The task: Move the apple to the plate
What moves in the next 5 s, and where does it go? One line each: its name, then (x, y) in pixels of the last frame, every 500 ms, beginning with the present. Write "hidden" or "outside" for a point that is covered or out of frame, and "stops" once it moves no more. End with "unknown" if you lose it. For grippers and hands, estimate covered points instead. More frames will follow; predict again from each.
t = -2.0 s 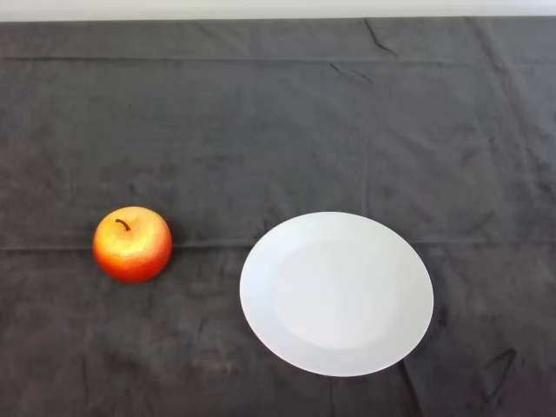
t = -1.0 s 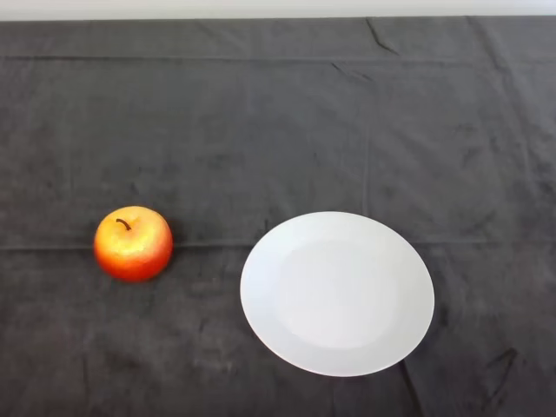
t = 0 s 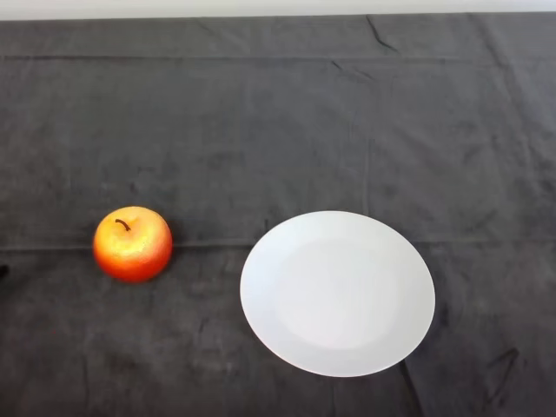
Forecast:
red-yellow apple: (133, 244) (133, 244) (133, 244) (135, 244) (162, 246) (171, 248) (205, 208) (255, 248) (312, 290) (333, 301) (337, 293)
robot's left hand: outside (8, 238) (75, 234) (138, 241) (181, 256) (196, 261) (230, 223) (277, 264) (332, 308) (350, 318) (348, 291)

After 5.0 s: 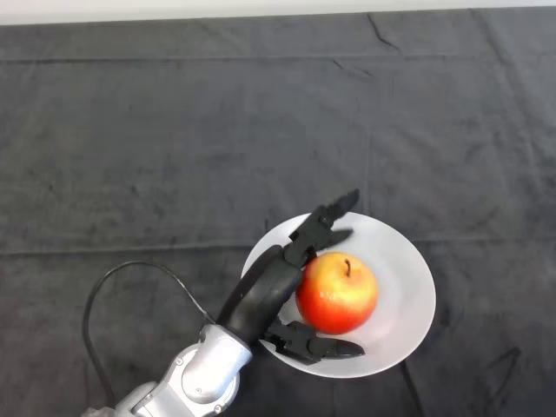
red-yellow apple: (337, 293) (328, 292) (318, 294) stops
robot's left hand: (348, 291) (333, 275) (299, 263) (246, 233) (136, 213) (26, 217) outside outside outside outside outside

